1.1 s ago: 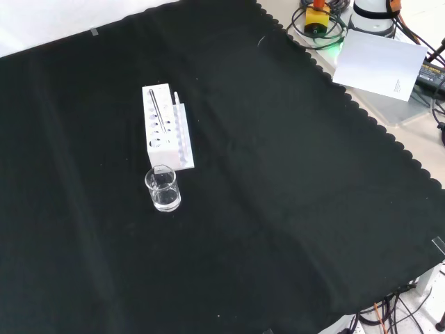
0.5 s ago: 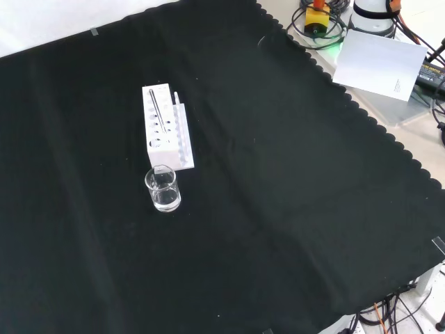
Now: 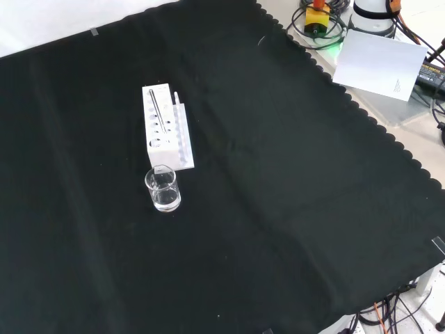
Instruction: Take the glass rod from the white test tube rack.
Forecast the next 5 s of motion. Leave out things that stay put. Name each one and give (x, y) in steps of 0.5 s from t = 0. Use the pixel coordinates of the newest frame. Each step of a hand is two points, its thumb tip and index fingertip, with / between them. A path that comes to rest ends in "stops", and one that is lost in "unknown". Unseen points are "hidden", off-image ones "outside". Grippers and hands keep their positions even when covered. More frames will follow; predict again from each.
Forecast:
white robot hand: outside outside outside outside outside (180, 18)/(127, 8) (171, 34)/(121, 26) (164, 50)/(116, 45) (163, 67)/(117, 66) (165, 83)/(123, 84) (166, 90)/(129, 93)

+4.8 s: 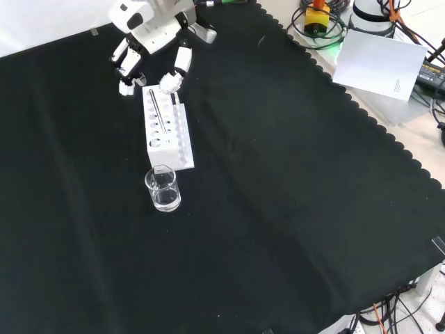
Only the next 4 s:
clear glass rod: (162, 123) (162, 123) (162, 123) (164, 123) (165, 123) (165, 108) (169, 92) (175, 76) (179, 67)
white robot hand: (166, 88)/(127, 91) (165, 93)/(132, 95) (165, 96)/(138, 98) (165, 98)/(146, 101) (165, 100)/(154, 103) (168, 78)/(157, 79) (174, 56)/(163, 58) (183, 35)/(171, 35) (188, 22)/(176, 22)

